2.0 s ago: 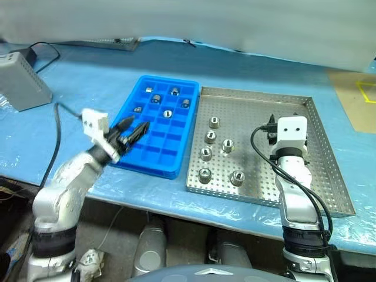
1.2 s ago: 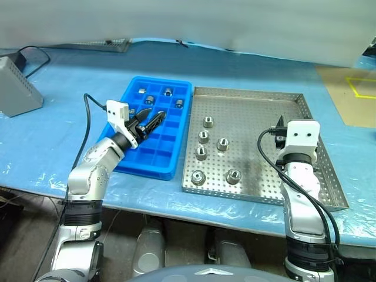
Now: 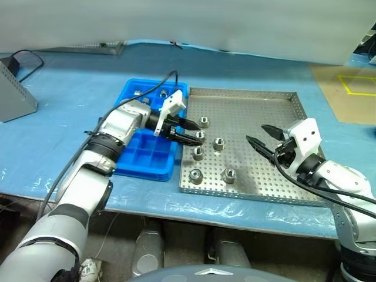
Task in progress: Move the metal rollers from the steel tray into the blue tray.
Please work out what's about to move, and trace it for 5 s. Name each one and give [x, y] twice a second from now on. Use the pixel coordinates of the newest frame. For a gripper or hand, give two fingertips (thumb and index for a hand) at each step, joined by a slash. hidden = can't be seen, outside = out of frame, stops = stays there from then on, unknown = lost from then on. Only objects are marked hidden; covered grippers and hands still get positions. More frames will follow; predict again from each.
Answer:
metal roller: [198, 153] [198, 153] [198, 153] [196, 153] [195, 152] [190, 137] [172, 118] [140, 119] [134, 124] [129, 128] [125, 132]
metal roller: [200, 137] [200, 137] hidden hidden hidden [197, 138] [200, 138] [212, 138] stops
metal roller: [219, 144] [220, 144] [219, 145] [217, 145] [216, 145] [216, 144] [219, 145] [230, 147] stops
metal roller: [204, 122] [205, 122] hidden hidden hidden [201, 123] [205, 123] [217, 124] stops
metal roller: [229, 176] [231, 177] [231, 177] [229, 176] [228, 176] [228, 177] [231, 178] [241, 181] stops
metal roller: [196, 176] [196, 178] [196, 178] [195, 178] [194, 179] [194, 178] [197, 178] [206, 179] stops
left gripper: [201, 129]/[203, 143] [208, 146]/[204, 162] [209, 151]/[204, 165] [203, 151]/[198, 164] [201, 151]/[196, 162] [197, 134]/[193, 145] [177, 113]/[178, 124] [143, 113]/[150, 123] [145, 112]/[154, 124] [152, 108]/[161, 123] [160, 104]/[169, 122]
right gripper: [246, 136]/[261, 126] [238, 146]/[253, 133] [239, 152]/[253, 141] [242, 155]/[257, 144] [242, 153]/[257, 143] [238, 147]/[253, 136] [222, 139]/[235, 126] [195, 135]/[203, 118] [198, 136]/[206, 120] [201, 137]/[209, 121] [204, 138]/[213, 123]

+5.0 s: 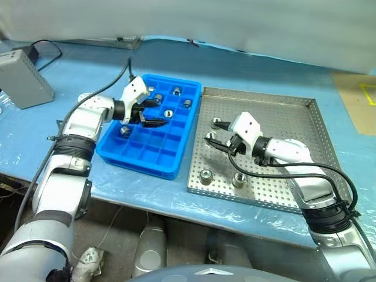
metal roller: [125, 132] hidden [113, 137] [112, 138] [110, 139] [109, 140] [109, 140] hidden [133, 130] hidden hidden
metal roller: [211, 137] [203, 137] [200, 137] [199, 137] [198, 138] [198, 139] [196, 134] [180, 101] [146, 110] [158, 115] [156, 119]
metal roller: [229, 146] [222, 144] [219, 144] [218, 144] [216, 144] [216, 144] [216, 144] [219, 145] [237, 150] stops
metal roller: [216, 123] [208, 122] [204, 122] [204, 122] hidden hidden [201, 122] [203, 122] hidden hidden [226, 126]
metal roller: [239, 180] [232, 177] [230, 177] [229, 177] [227, 176] [227, 176] [228, 177] [230, 177] [246, 184] stops
metal roller: [206, 177] [198, 177] [197, 177] [196, 176] [194, 177] [193, 178] [195, 177] [196, 178] [210, 181] [213, 180] [213, 179]
left gripper: [160, 104]/[169, 122] [190, 115]/[195, 134] [204, 123]/[206, 143] [205, 128]/[206, 147] [204, 132]/[205, 147] [202, 135]/[203, 145] [199, 128]/[202, 140] [182, 96]/[188, 106] [148, 106]/[155, 113] [159, 110]/[166, 116] [159, 113]/[164, 119]
right gripper: [204, 138]/[213, 123] [221, 138]/[233, 125] [229, 139]/[243, 127] [229, 138]/[243, 126] [229, 136]/[244, 125] [229, 135]/[244, 124] [228, 130]/[243, 119] [212, 117]/[226, 103] [191, 122]/[197, 105] [188, 127]/[195, 110] [196, 127]/[204, 112]

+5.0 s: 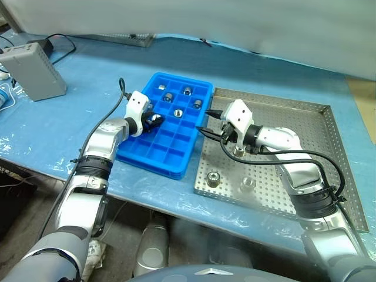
metal roller: hidden [134, 129] hidden [111, 139] [109, 140] [109, 140] [109, 140] hidden hidden hidden [125, 132]
metal roller: [156, 119] [154, 120] hidden [133, 127] [130, 127] [130, 127] [130, 127] hidden hidden [147, 122] [147, 122]
metal roller: [239, 150] [237, 150] [228, 147] [219, 145] [217, 144] [216, 144] [212, 140] [200, 128] [189, 117] [158, 126] [138, 141]
metal roller: [226, 126] [223, 125] [216, 123] hidden hidden hidden [201, 122] [202, 122] [202, 123] [213, 124] hidden
metal roller: [247, 185] [245, 183] [237, 180] [230, 177] [228, 177] [228, 177] [228, 177] [229, 177] [229, 177] [238, 180] [240, 180]
metal roller: [213, 179] [210, 179] [202, 178] [196, 178] [195, 178] [194, 178] [195, 178] [195, 178] [195, 179] [204, 179] [205, 178]
left gripper: [159, 113]/[164, 119] [166, 101]/[178, 112] [210, 108]/[217, 125] [222, 127]/[226, 145] [222, 132]/[226, 152] [221, 137]/[224, 155] [214, 136]/[217, 150] [203, 124]/[207, 137] [191, 112]/[196, 124] [159, 122]/[166, 132] [138, 138]/[145, 146]
right gripper: [196, 127]/[204, 112] [207, 126]/[217, 111] [228, 124]/[242, 111] [238, 136]/[255, 125] [241, 136]/[258, 125] [242, 137]/[259, 125] [239, 137]/[255, 125] [229, 134]/[244, 122] [219, 130]/[233, 118] [199, 133]/[209, 119] [192, 136]/[201, 121]

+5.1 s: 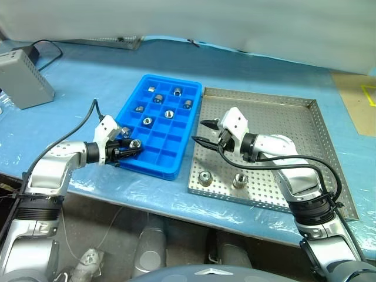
metal roller: [135, 145] [135, 149] [132, 154] [129, 156] [128, 156] [128, 156] [128, 156] [128, 156] [130, 156] [135, 153] [135, 153]
metal roller: hidden [214, 123] [214, 123] [212, 123] [211, 123] [211, 122] [210, 123] [200, 123] [184, 118] [177, 122] [177, 123]
left gripper: [135, 141]/[142, 149] [132, 139]/[140, 152] [158, 116]/[166, 131] [170, 113]/[178, 129] [169, 116]/[177, 132] [169, 119]/[178, 134] [170, 120]/[178, 135] [161, 118]/[170, 133] [138, 116]/[148, 130] [135, 120]/[145, 135] [139, 118]/[149, 133]
right gripper: [191, 137]/[200, 122] [193, 136]/[201, 122] [208, 118]/[220, 106] [211, 114]/[224, 106] [204, 119]/[217, 115] [205, 123]/[216, 118] [204, 125]/[213, 119] [192, 127]/[200, 117] [176, 124]/[183, 112] [170, 127]/[177, 117] [170, 127]/[178, 116]

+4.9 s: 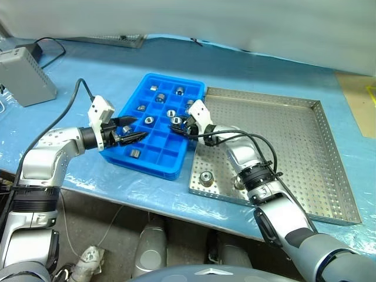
metal roller: [128, 130] [128, 130] hidden hidden hidden hidden hidden hidden [119, 135] [127, 130] [134, 128]
metal roller: [149, 121] [149, 121] [148, 122] hidden hidden hidden hidden hidden [141, 123] [149, 121] [156, 120]
metal roller: [135, 153] [135, 154] [133, 155] [130, 156] [129, 157] [129, 157] [129, 157] [127, 157] [128, 157] [135, 154] [141, 151]
metal roller: [176, 122] [179, 129] [177, 130] [175, 129] [173, 129] [173, 129] [173, 129] [171, 130] [172, 129] [176, 130] hidden
metal roller: [241, 182] [241, 182] [240, 181] [237, 179] [236, 179] [240, 176] [241, 176] [228, 146] [199, 124] [168, 129] [163, 137]
metal roller: [207, 179] [206, 179] [205, 178] [202, 178] [201, 178] [201, 178] [237, 138] [268, 113] [269, 116] [280, 120] [287, 122]
left gripper: [138, 119]/[148, 133] [144, 117]/[154, 132] [161, 120]/[169, 135] [176, 121]/[182, 137] [177, 122]/[183, 137] [177, 122]/[183, 138] [178, 122]/[183, 138] [179, 122]/[184, 137] [155, 109]/[162, 123] [127, 116]/[138, 130] [128, 119]/[140, 132]
right gripper: [169, 126]/[176, 116] [178, 131]/[190, 116] [210, 148]/[222, 130] [226, 177]/[236, 159] [227, 183]/[238, 167] [231, 180]/[240, 169] [233, 182]/[241, 169] [220, 150]/[230, 139] [189, 130]/[197, 117] [161, 136]/[168, 122] [157, 142]/[163, 126]
hand on the right: outside outside outside outside outside [210, 169]/[197, 166] [250, 130]/[239, 125] outside outside outside outside

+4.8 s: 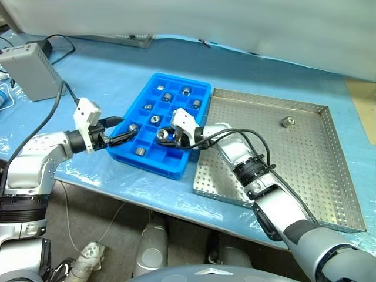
metal roller: [140, 152] [142, 151] [137, 153] [132, 155] [129, 156] stops
metal roller: [162, 135] [164, 139] [159, 139] [154, 140] [151, 140] stops
left gripper: [124, 119]/[137, 132] [134, 118]/[146, 132] [145, 118]/[155, 132] [155, 118]/[165, 132] [162, 118]/[171, 132] [163, 118]/[172, 133] [164, 119]/[173, 133] [165, 118]/[174, 132] [166, 118]/[175, 132] [169, 112]/[179, 125] [172, 104]/[184, 116]
right gripper: [157, 142]/[163, 128] [157, 142]/[163, 123] [199, 128]/[209, 115] [240, 114]/[256, 108] [264, 109]/[283, 105] [263, 112]/[279, 109] [262, 115]/[276, 112] [261, 111]/[275, 108] [260, 108]/[273, 105] [262, 105]/[275, 102] [265, 101]/[278, 99]

